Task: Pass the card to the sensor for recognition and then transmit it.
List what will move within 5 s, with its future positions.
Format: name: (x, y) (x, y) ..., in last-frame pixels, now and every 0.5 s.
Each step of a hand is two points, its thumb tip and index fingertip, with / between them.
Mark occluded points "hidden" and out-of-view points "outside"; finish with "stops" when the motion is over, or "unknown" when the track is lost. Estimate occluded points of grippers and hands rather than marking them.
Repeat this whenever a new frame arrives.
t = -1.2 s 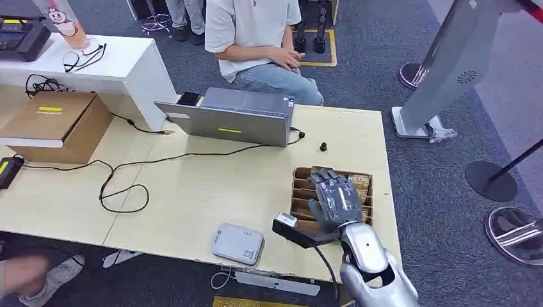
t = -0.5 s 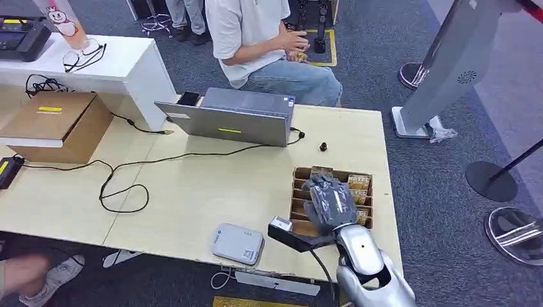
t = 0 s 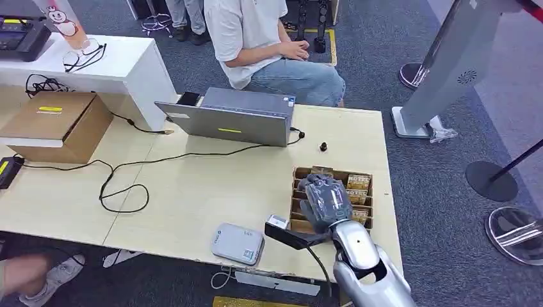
yellow card packet: (322, 173) (321, 173) (320, 174) (320, 174) (320, 174) hidden hidden (314, 162) (316, 156) (312, 148) (305, 138)
robot hand: (303, 202)/(300, 184) (303, 197)/(301, 181) (303, 193)/(302, 179) (303, 188)/(303, 176) (304, 183)/(304, 175) (308, 178)/(308, 170) (313, 172)/(313, 165) (316, 167)/(318, 161) (320, 165)/(321, 159) (316, 157)/(317, 151) (310, 148)/(311, 142)
person's left hand: (305, 43)/(309, 54) (302, 49)/(303, 59) (298, 55)/(297, 64) (294, 60)/(291, 70) (298, 59)/(295, 69) (304, 50)/(304, 61) (298, 42)/(307, 58) (287, 60)/(307, 82) (290, 98)/(320, 118) (296, 117)/(314, 132) (303, 130)/(303, 141)
person's right hand: outside outside outside (294, 62)/(288, 70) (294, 63)/(288, 70) outside (304, 58)/(299, 64) (307, 56)/(302, 63) stops

